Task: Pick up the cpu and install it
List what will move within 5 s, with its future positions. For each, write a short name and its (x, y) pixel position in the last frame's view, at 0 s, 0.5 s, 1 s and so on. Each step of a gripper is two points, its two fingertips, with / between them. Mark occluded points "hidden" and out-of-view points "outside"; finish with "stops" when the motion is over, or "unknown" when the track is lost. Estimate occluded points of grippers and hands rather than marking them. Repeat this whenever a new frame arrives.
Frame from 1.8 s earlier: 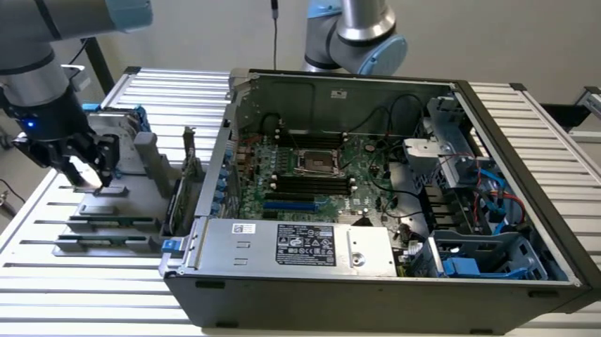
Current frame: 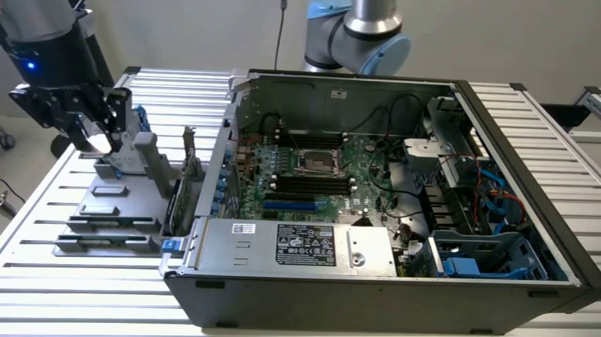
silver square CPU: (99, 145) (107, 133) (116, 122) (131, 121) (147, 121) (163, 118) (179, 114) (196, 112) (213, 111) (230, 110) (246, 110)
gripper: (117, 148)/(86, 147) (125, 137)/(93, 135) (136, 127)/(103, 125) (152, 125)/(119, 123) (168, 124)/(135, 123) (184, 121)/(151, 120) (199, 117)/(166, 115) (216, 115)/(183, 113) (232, 113)/(200, 112) (248, 113)/(217, 111) (264, 113)/(232, 112)

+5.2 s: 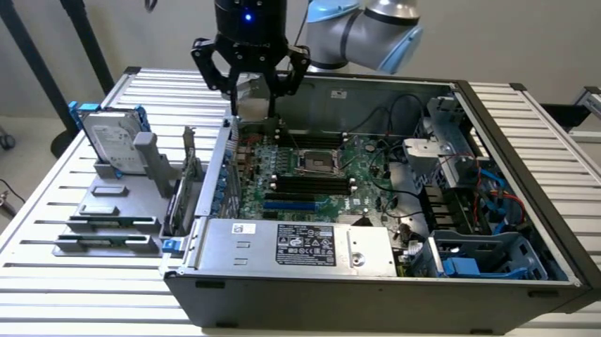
silver square CPU: (253, 110) (268, 114) (283, 118) (292, 117) (301, 117) (311, 117) (320, 116) stops
gripper: (271, 114)/(239, 113) (286, 119)/(255, 117) (299, 122)/(269, 120) (307, 122)/(278, 120) (317, 122)/(288, 120) (327, 122)/(299, 120) (333, 120)/(307, 117) stops

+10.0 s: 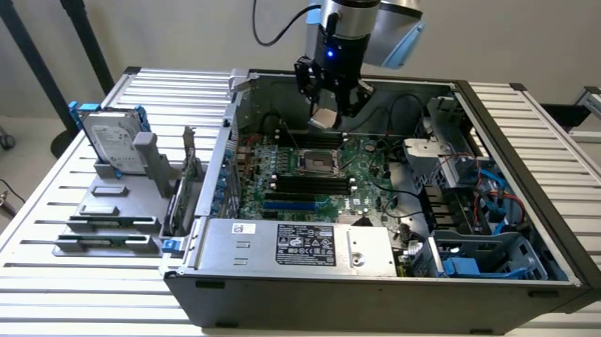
silver square CPU: (323, 119) (323, 121) (324, 124) (324, 126) (325, 129) (326, 132) (326, 134) (326, 135) stops
gripper: (335, 126)/(314, 116) (335, 128)/(315, 117) (335, 131)/(317, 119) (335, 134)/(318, 121) (335, 136)/(319, 122) (334, 139)/(321, 125) (334, 142)/(322, 127) (333, 144)/(323, 128) (332, 145)/(324, 129) stops

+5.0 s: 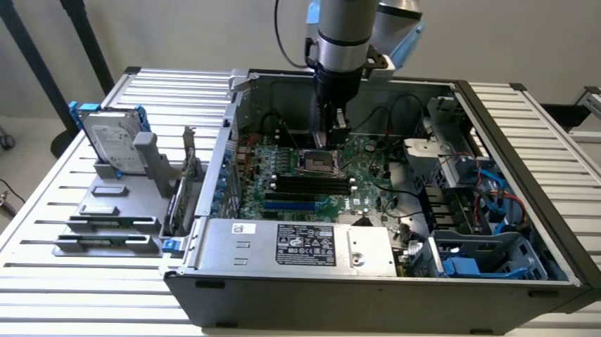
silver square CPU: (326, 139) (325, 140) (324, 142) (321, 145) (319, 147) (316, 150) (316, 153) stops
gripper: (330, 148)/(325, 132) (329, 149)/(325, 133) (328, 150)/(325, 133) (322, 151)/(319, 135) (319, 153)/(317, 136) (318, 159)/(316, 142) (318, 163)/(316, 146) stops

